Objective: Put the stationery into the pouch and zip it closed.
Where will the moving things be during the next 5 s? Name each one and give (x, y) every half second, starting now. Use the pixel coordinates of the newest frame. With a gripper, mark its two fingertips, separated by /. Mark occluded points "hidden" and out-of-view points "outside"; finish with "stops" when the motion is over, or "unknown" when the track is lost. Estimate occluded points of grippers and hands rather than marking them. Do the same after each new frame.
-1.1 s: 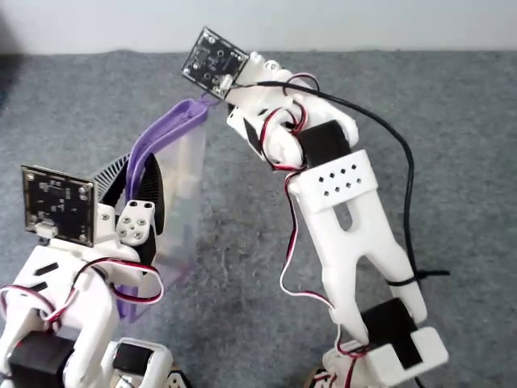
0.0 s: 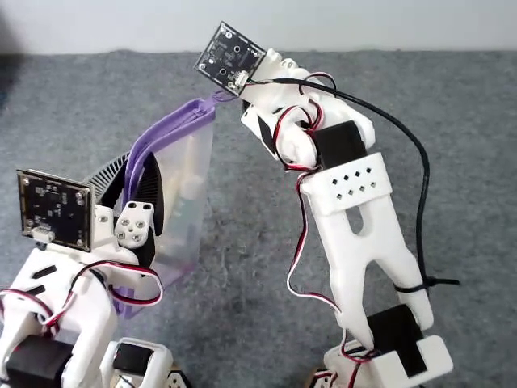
clear pouch with purple trim: (166, 204) (179, 196) (200, 173) (225, 187) (234, 198) (244, 209) stops
left gripper: (136, 150)/(152, 153) (119, 154)/(159, 158) (121, 175)/(159, 179) (117, 209)/(123, 210) (105, 216)/(111, 216) (93, 222)/(99, 223) (106, 222)/(112, 222) (120, 221)/(125, 222) (135, 234)/(140, 234) (142, 246)/(147, 247) (143, 256)/(149, 257)
right gripper: (243, 99)/(247, 95) (252, 111)/(256, 106) (270, 136)/(276, 129) (310, 158)/(324, 145) (327, 191)/(340, 181) (343, 224)/(355, 217) (356, 236)/(365, 231) (369, 248)/(375, 246) (374, 269)/(379, 268) (375, 278)/(380, 278) (374, 279)/(380, 278)

